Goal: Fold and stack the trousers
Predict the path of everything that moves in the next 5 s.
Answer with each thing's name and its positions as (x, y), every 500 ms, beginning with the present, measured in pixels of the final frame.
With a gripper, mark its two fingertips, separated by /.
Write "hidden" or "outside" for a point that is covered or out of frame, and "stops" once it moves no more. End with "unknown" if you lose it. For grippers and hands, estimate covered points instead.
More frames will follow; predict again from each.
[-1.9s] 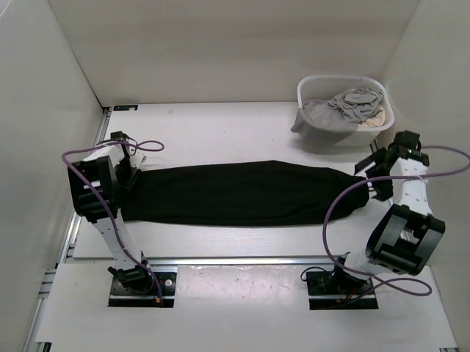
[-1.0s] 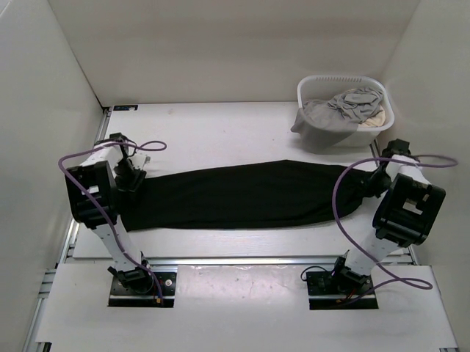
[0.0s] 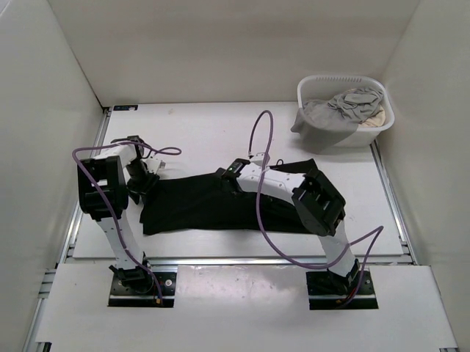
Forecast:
black trousers: (235, 199) (235, 199) (235, 199) (235, 199) (235, 199) (235, 199) (234, 200) (234, 201) (238, 200) (277, 197) (265, 190)
robot's left gripper: (140, 203)/(148, 206) (140, 203)/(148, 206) (140, 190)/(149, 193) (135, 161)/(144, 165) (203, 157)/(209, 165) (247, 185)/(251, 193) (238, 198)/(242, 205) (238, 197)/(242, 204) (240, 186)/(244, 197) (200, 177)/(209, 189) (206, 185)/(212, 192)
robot's right gripper: (272, 197)/(273, 197) (247, 203)/(265, 201) (210, 192)/(230, 186) (266, 194)/(266, 194) (284, 182)/(292, 183) (303, 194)/(318, 204) (309, 190)/(326, 199) (308, 198)/(310, 199) (314, 200)/(314, 200) (353, 184)/(353, 184) (292, 162)/(292, 162)

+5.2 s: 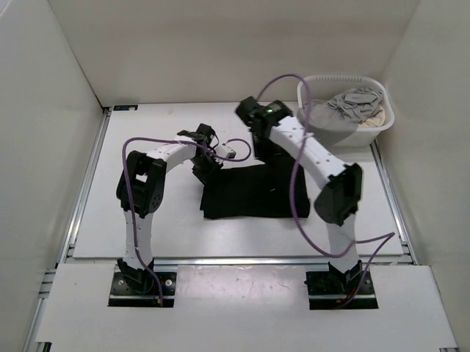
black trousers: (258, 187) (242, 186) (237, 186) (232, 186) (229, 186) (229, 187) (229, 187) (229, 188) (229, 188) (228, 188) (224, 188)
robot's left gripper: (208, 187)/(209, 188) (208, 187)/(208, 187) (208, 186)/(208, 186) (207, 185)/(207, 185) (174, 165)/(181, 168) (189, 158)/(199, 167) (197, 204)/(200, 209) (202, 161)/(208, 172) (217, 160)/(223, 166) (207, 155)/(207, 155) (189, 152)/(201, 160)
robot's right gripper: (267, 161)/(267, 161) (229, 167)/(229, 167) (220, 164)/(220, 164) (210, 162)/(210, 162) (194, 171)/(211, 171) (254, 161)/(275, 166) (254, 188)/(273, 196) (254, 192)/(274, 197) (256, 212)/(269, 215) (259, 217)/(259, 217) (252, 210)/(271, 212)

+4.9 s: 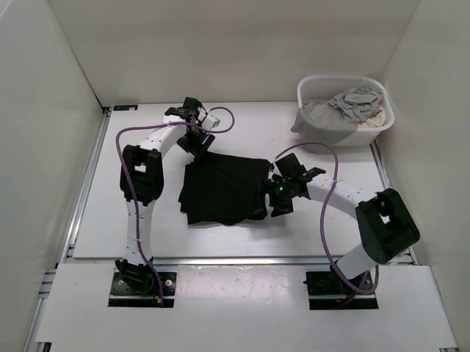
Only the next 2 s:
robot's left gripper: (190, 153)/(201, 160) (184, 174)/(196, 181) (186, 194)/(197, 200) (183, 183)/(194, 189) (91, 165)/(111, 161)
robot's right gripper: (251, 212)/(270, 214) (261, 185)/(264, 186) (268, 181)/(277, 183) (277, 172)/(288, 175) (345, 163)/(371, 177)

